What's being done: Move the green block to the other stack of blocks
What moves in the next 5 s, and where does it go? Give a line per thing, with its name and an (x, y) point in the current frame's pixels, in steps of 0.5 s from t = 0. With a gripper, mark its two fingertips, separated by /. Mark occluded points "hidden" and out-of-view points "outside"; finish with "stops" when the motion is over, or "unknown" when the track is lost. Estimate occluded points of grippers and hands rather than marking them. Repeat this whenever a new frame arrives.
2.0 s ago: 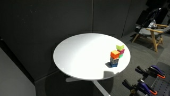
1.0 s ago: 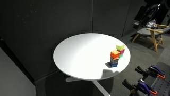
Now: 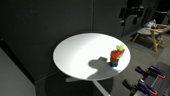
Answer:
gripper: (135, 25)/(124, 27) (132, 24)/(121, 24) (130, 25)/(119, 26) (129, 27)/(120, 29) (129, 30)/(120, 31) (127, 34)/(119, 35) (125, 38)/(118, 40) (125, 40)/(118, 43) (125, 41)/(118, 43) stops

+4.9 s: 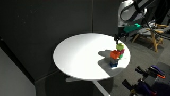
lime green block: (120, 47) (120, 47) (120, 47) (120, 47) (120, 47) (121, 44) (123, 41) (120, 41) (117, 43) (116, 45) (116, 46)
gripper: (125, 41)/(118, 44) (123, 42)/(116, 44) (123, 43)/(116, 45) (123, 44)/(116, 46) (121, 45)/(118, 47) (123, 44)/(119, 45) (124, 40)/(120, 42) (121, 40)/(118, 42) (118, 42)/(115, 44) (116, 44)/(113, 46) (116, 44)/(113, 46)

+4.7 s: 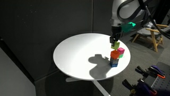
lime green block: (116, 45) (116, 46) (116, 47) (116, 48) (116, 49) (116, 49) (115, 49) stops
gripper: (116, 44)/(113, 46) (117, 44)/(113, 46) (117, 45)/(114, 48) (117, 46)/(114, 49) (117, 47)/(114, 49) (117, 47)/(113, 49) (116, 47)/(113, 49) (115, 47)/(112, 49) (115, 47)/(112, 50) (117, 46)/(111, 49) (117, 45)/(111, 48)

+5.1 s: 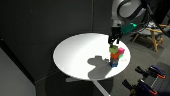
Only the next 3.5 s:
gripper: (118, 44)/(112, 47) (121, 41)/(115, 44) (127, 37)/(120, 41) (134, 34)/(128, 38) (141, 32)/(134, 37) (146, 30)/(139, 35) (148, 29)/(141, 33) (148, 29)/(142, 33)

